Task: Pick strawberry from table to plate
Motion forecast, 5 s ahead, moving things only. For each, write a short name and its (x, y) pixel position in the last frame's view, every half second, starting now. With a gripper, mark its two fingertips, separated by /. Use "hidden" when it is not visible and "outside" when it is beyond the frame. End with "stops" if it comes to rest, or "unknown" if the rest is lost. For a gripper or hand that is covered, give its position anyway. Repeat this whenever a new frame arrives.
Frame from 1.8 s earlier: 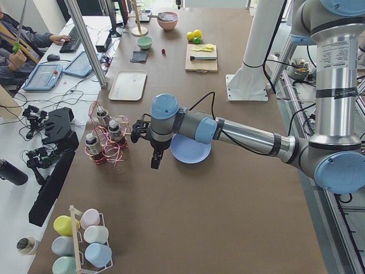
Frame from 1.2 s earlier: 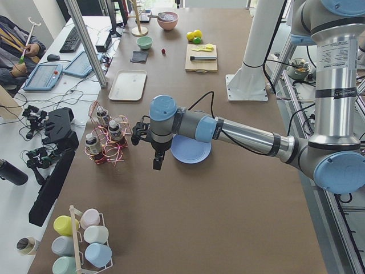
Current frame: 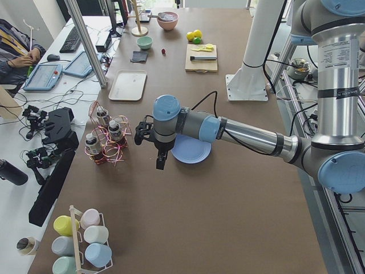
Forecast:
blue plate: (190, 147) (190, 147) (190, 147) (190, 147) (190, 147) (190, 147) (190, 147) (190, 147) (190, 147) (189, 146) (186, 130)
robot's left gripper: (162, 168)/(166, 150) (167, 167)/(172, 148) (168, 171)/(172, 152) (170, 173)/(173, 154) (168, 168)/(172, 150) (171, 165)/(174, 150) (179, 167)/(180, 152) (184, 167)/(185, 154) (185, 167)/(186, 159) (186, 166)/(186, 163) (186, 154)/(186, 153)

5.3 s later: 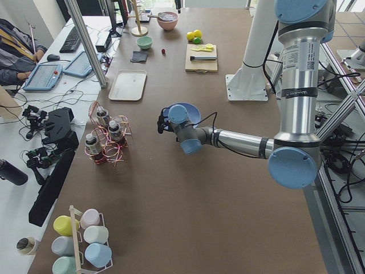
blue plate: (183, 117) (175, 90) (174, 86) stops
robot's left gripper: (179, 134)/(179, 133) (173, 104)/(173, 103) (175, 95)/(175, 94) (174, 97)/(174, 96) (175, 98)/(174, 95) (174, 99)/(173, 91) (170, 109)/(169, 99) (166, 127)/(167, 116) (166, 129)/(167, 118) stops
robot's right gripper: (179, 14)/(177, 10) (179, 14)/(178, 10) (180, 14)/(178, 11) (179, 14)/(178, 11) (178, 15)/(176, 11) (173, 23)/(172, 19) (169, 35)/(168, 31) (166, 50)/(166, 45) (166, 54)/(165, 49) (164, 54)/(163, 50) (163, 53)/(162, 51)

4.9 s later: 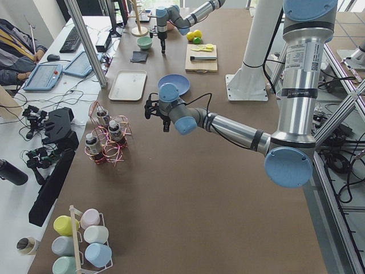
red strawberry: (164, 51) (170, 64) (176, 75) (177, 83) (177, 84) (177, 86) hidden hidden hidden hidden (177, 86)
robot's left gripper: (166, 130)/(167, 119) (167, 132)/(168, 121) (167, 134)/(168, 123) (167, 134)/(168, 123) (167, 134)/(168, 122) (167, 131)/(167, 120) (170, 118)/(170, 107) (164, 124)/(167, 113) (153, 137)/(158, 125) (149, 157)/(155, 144) (150, 160)/(156, 146)
robot's right gripper: (163, 53)/(163, 51) (165, 61)/(166, 59) (176, 77)/(176, 75) (176, 84)/(177, 82) (177, 85)/(178, 83) (176, 84)/(177, 80) (166, 59)/(168, 55) (164, 30)/(164, 26) (169, 4)/outside outside outside

